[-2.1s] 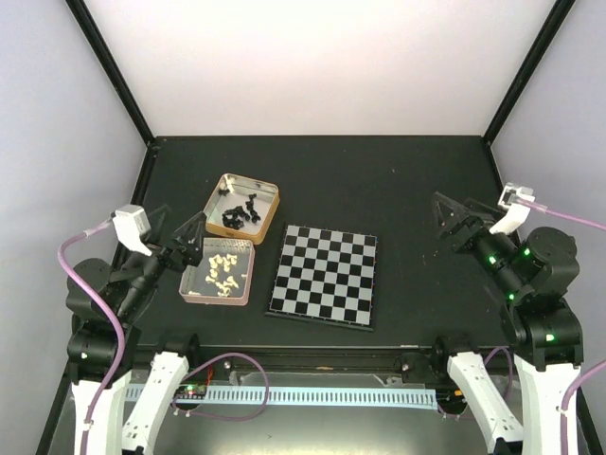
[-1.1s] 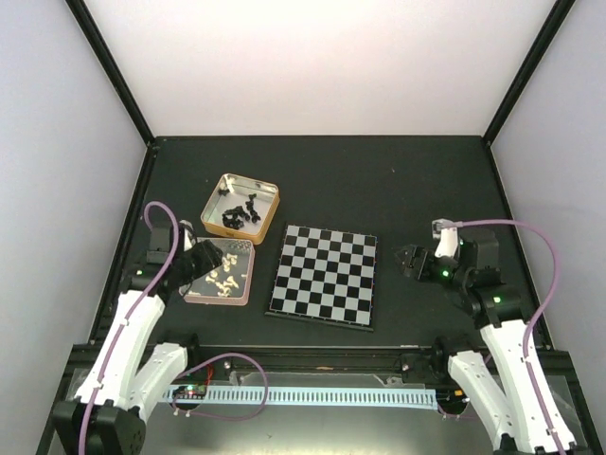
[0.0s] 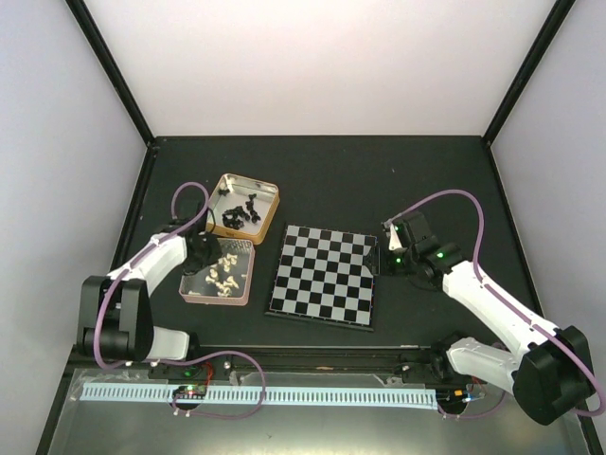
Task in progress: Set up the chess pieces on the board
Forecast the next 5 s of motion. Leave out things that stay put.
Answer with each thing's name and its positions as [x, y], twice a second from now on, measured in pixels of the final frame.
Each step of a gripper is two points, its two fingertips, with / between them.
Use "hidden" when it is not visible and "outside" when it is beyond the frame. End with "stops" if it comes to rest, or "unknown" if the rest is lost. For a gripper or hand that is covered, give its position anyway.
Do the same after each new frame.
black and silver chessboard: [324, 276] [324, 276] [324, 276] [324, 276] [324, 265] stops
white chess piece: [213, 263] hidden [254, 252] [279, 262] [293, 275] [306, 278] [315, 288] [318, 292] stops
left gripper: [210, 261]/[218, 259] [214, 246]/[218, 249] [251, 248]/[251, 254] [274, 259]/[274, 264] [290, 272]/[288, 277] [307, 274]/[303, 279] [316, 284]/[310, 288] [323, 291]/[313, 294] [297, 284]/[288, 288] [270, 276]/[262, 281] [244, 268]/[236, 275]
right gripper: [368, 270]/[365, 254] [358, 274]/[355, 263] [337, 320]/[329, 308] [332, 346]/[323, 340] [324, 337]/[314, 327] [331, 308]/[324, 297] [354, 299]/[350, 284] [365, 296]/[362, 279] [353, 297]/[349, 281] [341, 298]/[335, 284] [329, 300]/[321, 286]

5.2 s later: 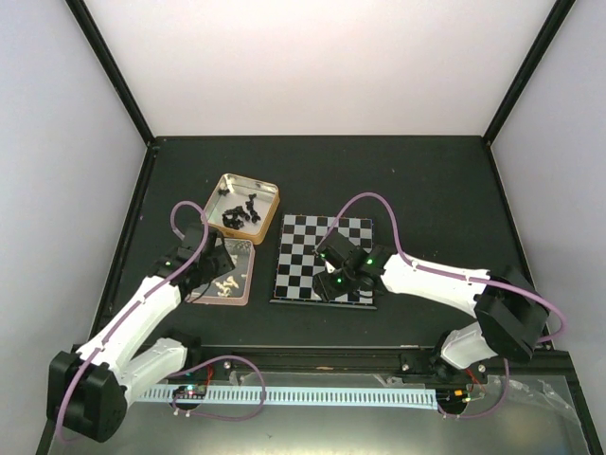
white chess piece: hidden hidden hidden hidden hidden hidden hidden hidden [281, 234] [297, 240] [303, 242]
left gripper: [231, 264]/[223, 272] [228, 262]/[219, 269] [224, 259]/[216, 265] [223, 256]/[217, 261] [223, 252]/[218, 256] [223, 253]/[218, 257] [223, 254]/[218, 258] [225, 250]/[222, 254] [265, 239]/[266, 243] [294, 240]/[295, 244] [301, 241]/[302, 246]
right gripper: [324, 300]/[314, 287] [324, 298]/[315, 285] [326, 297]/[317, 282] [327, 296]/[319, 281] [329, 296]/[321, 280] [330, 296]/[321, 280] [330, 296]/[322, 280] [327, 294]/[318, 279] [307, 261]/[304, 253] [304, 245]/[302, 235] [303, 243]/[301, 236]

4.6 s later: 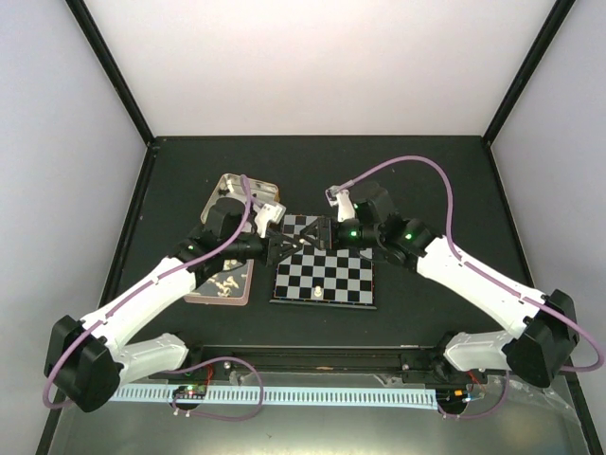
white chess piece: [302, 242] [304, 242] hidden [301, 278] hidden hidden hidden hidden hidden [306, 290] [306, 290]
white chess piece: hidden hidden hidden hidden [232, 257] [232, 257] [232, 257] hidden hidden hidden [251, 251]
left gripper: [299, 242]/[300, 246] [302, 241]/[303, 246] [293, 237]/[293, 251] [247, 233]/[248, 252] [230, 228]/[236, 247] [229, 228]/[235, 247] [230, 230]/[236, 248] [233, 237]/[235, 252] [235, 247]/[233, 257] [236, 253]/[231, 259] [245, 249]/[244, 255]
right gripper: [305, 243]/[302, 232] [302, 244]/[301, 238] [306, 250]/[305, 245] [305, 284]/[301, 277] [306, 295]/[301, 289] [307, 295]/[301, 289] [307, 297]/[298, 286] [312, 297]/[303, 282] [322, 293]/[314, 278] [329, 290]/[322, 275] [339, 282]/[333, 264]

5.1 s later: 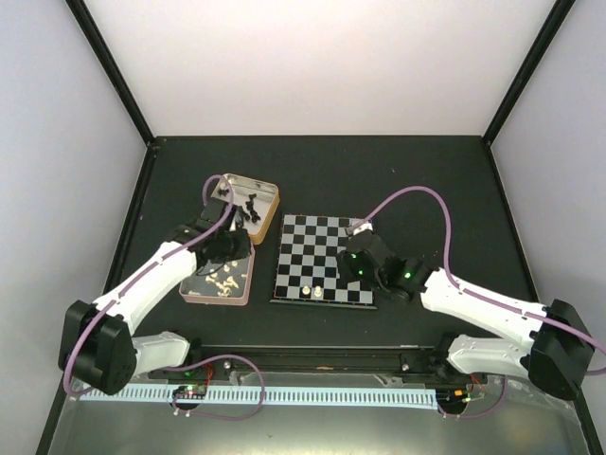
white chess piece: [251, 251] hidden [293, 291] stops
left gripper: [249, 247]/[248, 254] [285, 279]/[280, 284] [294, 287]/[289, 290] [296, 289]/[290, 292] [297, 289]/[290, 292] [293, 283]/[285, 287] [263, 260]/[257, 267] [227, 267]/[217, 271] [220, 271]/[212, 274] [222, 270]/[216, 273] [234, 267]/[229, 271]

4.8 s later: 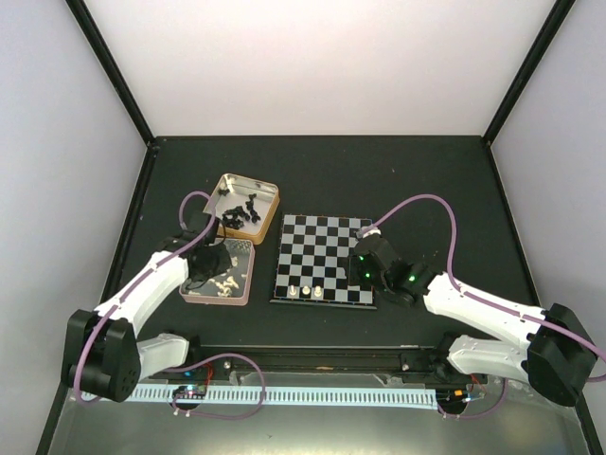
left gripper: [225, 268]/[221, 272] [251, 265]/[246, 270] [269, 277]/[264, 281] [284, 286]/[278, 289] [285, 286]/[279, 289] [284, 288]/[278, 291] [288, 283]/[280, 285] [262, 263]/[255, 268] [241, 262]/[233, 267] [236, 265]/[230, 269] [242, 265]/[237, 269]

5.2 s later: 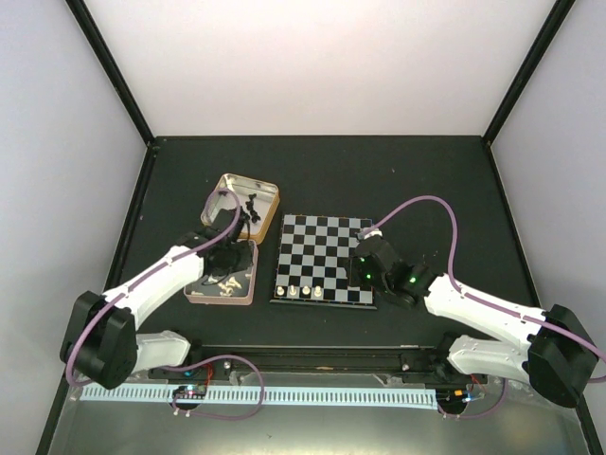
white chess pawn: hidden hidden hidden hidden hidden [238, 263] hidden hidden hidden hidden [295, 276]
left gripper: [248, 264]/[243, 268] [278, 270]/[273, 273] [285, 277]/[280, 279] [280, 274]/[274, 277] [266, 261]/[260, 265] [255, 253]/[249, 259] [249, 256]/[243, 261] [244, 259]/[237, 263] [249, 255]/[244, 258] [271, 259]/[267, 262] [297, 272]/[293, 275]

